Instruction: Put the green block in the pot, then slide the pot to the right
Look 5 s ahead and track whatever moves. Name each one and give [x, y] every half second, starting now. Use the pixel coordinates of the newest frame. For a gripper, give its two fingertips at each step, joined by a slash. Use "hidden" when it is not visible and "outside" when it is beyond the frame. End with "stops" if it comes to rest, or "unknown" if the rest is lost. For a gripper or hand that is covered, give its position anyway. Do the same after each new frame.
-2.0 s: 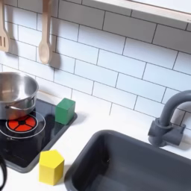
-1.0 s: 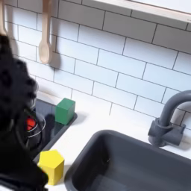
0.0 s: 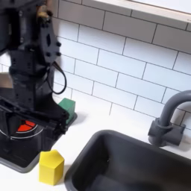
black robot gripper: [10, 136]/[46, 150] [21, 121]/[54, 134] [29, 106]/[58, 118] [32, 99]/[60, 110] [39, 98]/[65, 108] [44, 101]/[69, 112] [49, 104]/[73, 115] [51, 107]/[74, 118] [51, 110]/[75, 120] [51, 111]/[74, 122] [51, 115]/[74, 125]

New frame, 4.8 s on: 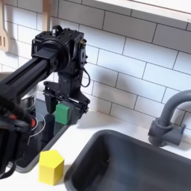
green block: [65, 111] [65, 111] [65, 111] [64, 111] [63, 112] [56, 105] [46, 97] [30, 82] [21, 75] [15, 74] [14, 83]
black robot gripper: [50, 113]/[73, 124] [51, 116]/[74, 127] [51, 116]/[74, 127] [51, 117]/[72, 126] [51, 118]/[69, 125] [45, 111]/[62, 119] [35, 103]/[52, 110] [19, 88]/[38, 95] [10, 81]/[28, 88] [4, 78]/[22, 84] [2, 79]/[21, 86]

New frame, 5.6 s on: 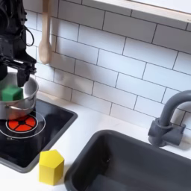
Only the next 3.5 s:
green block: [13, 95] [10, 92] [9, 91] [8, 93] [11, 96] [20, 103] [27, 108] [33, 113]
steel pot: [10, 95] [10, 95] [10, 95] [10, 95] [13, 98] [20, 104] [26, 109] [31, 114]
black robot gripper: [0, 80]/[20, 87] [0, 78]/[18, 86] [0, 83]/[17, 91] [0, 92]/[18, 100] [0, 100]/[24, 108] [9, 106]/[33, 114] [15, 111]/[40, 118] [21, 115]/[46, 123]

